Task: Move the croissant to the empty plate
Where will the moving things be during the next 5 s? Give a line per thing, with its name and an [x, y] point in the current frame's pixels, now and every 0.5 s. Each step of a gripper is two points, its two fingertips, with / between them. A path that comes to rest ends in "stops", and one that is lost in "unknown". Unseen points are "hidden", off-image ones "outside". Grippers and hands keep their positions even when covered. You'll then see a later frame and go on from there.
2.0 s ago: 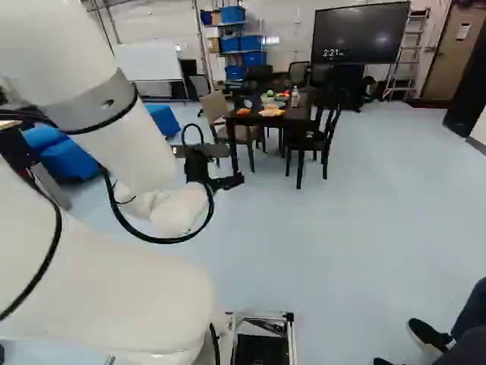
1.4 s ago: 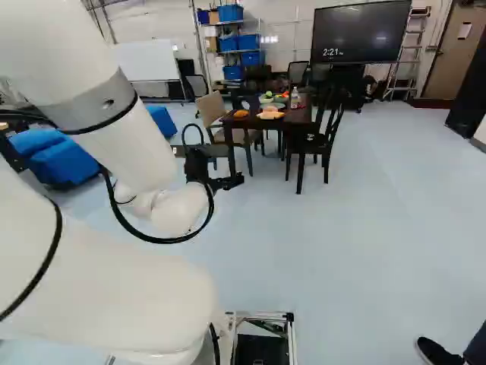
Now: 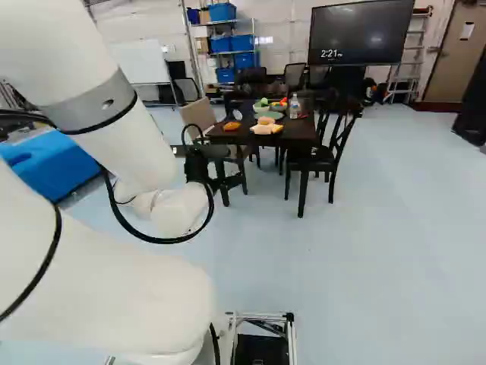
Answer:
golden-brown croissant: [232, 125] [242, 130] [245, 134] [245, 139] [245, 145] [239, 150] [228, 155] [229, 159] [229, 162] [227, 165] [226, 168]

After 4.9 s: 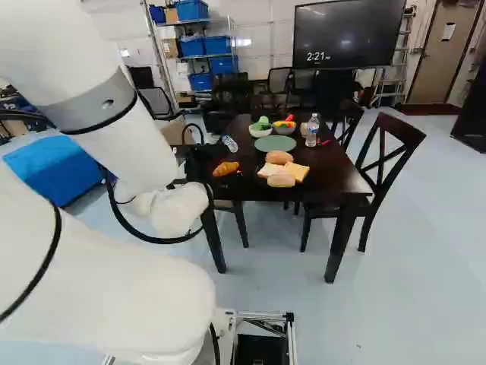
black two-finger gripper: [204, 173]/[241, 176] [204, 173]/[241, 176] [204, 173]/[241, 176] [204, 170]/[241, 173] [205, 158]/[240, 162] [205, 148]/[239, 155] [205, 146]/[237, 154] [205, 147]/[237, 158] [205, 150]/[236, 163] [206, 154]/[239, 168] [210, 157]/[243, 171]

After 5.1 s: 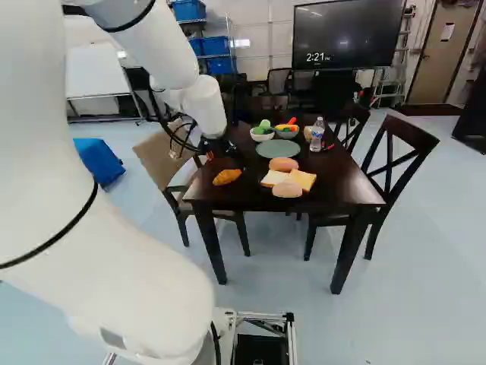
black two-finger gripper: [210, 157]/[244, 171] [213, 159]/[244, 174] [215, 160]/[244, 174] [215, 160]/[244, 174] [214, 161]/[243, 174] [215, 161]/[242, 175] [218, 159]/[240, 177] [219, 158]/[238, 178] stops

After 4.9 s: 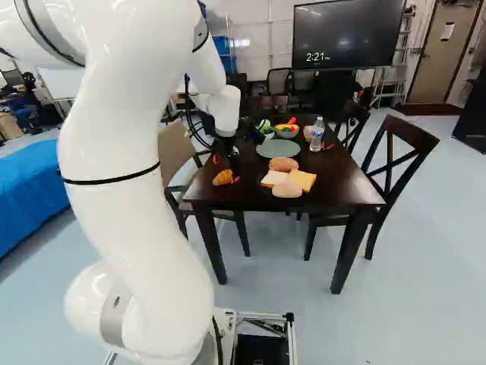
golden-brown croissant: [227, 176] [227, 176] [227, 176] [226, 176] [225, 176] [224, 176] [223, 176] [223, 173] [222, 168] [229, 158] [236, 148]
black two-finger gripper: [216, 161]/[235, 180] [216, 161]/[235, 179] [216, 162]/[235, 179] [217, 163]/[234, 178] [219, 166]/[233, 177] [220, 168]/[233, 176] [221, 168]/[232, 176] [221, 166]/[232, 173] [220, 160]/[232, 168] [226, 150]/[238, 158] [233, 139]/[245, 148]

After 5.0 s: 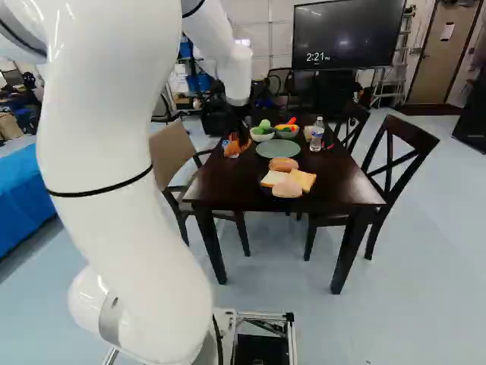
golden-brown croissant: [236, 148] [246, 140] [255, 138] [260, 138] [265, 139] [267, 144] [267, 148] stops
black two-finger gripper: [233, 139]/[245, 148] [244, 132]/[255, 140] [253, 130]/[264, 138] [258, 131]/[268, 139] [263, 132]/[272, 140] [264, 138]/[274, 145] [264, 139]/[275, 147] [261, 133]/[276, 143] [258, 127]/[277, 140] [257, 120]/[277, 136] [256, 117]/[274, 134]

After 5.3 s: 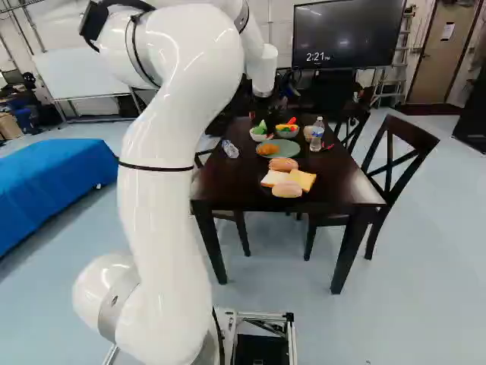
black two-finger gripper: [252, 118]/[270, 137] [247, 121]/[267, 140] [242, 126]/[264, 144] [238, 131]/[262, 147] [230, 132]/[259, 143] [225, 133]/[255, 143] [224, 134]/[254, 144] [223, 136]/[253, 145] [221, 140]/[253, 149] [220, 145]/[252, 153] [218, 151]/[251, 158]

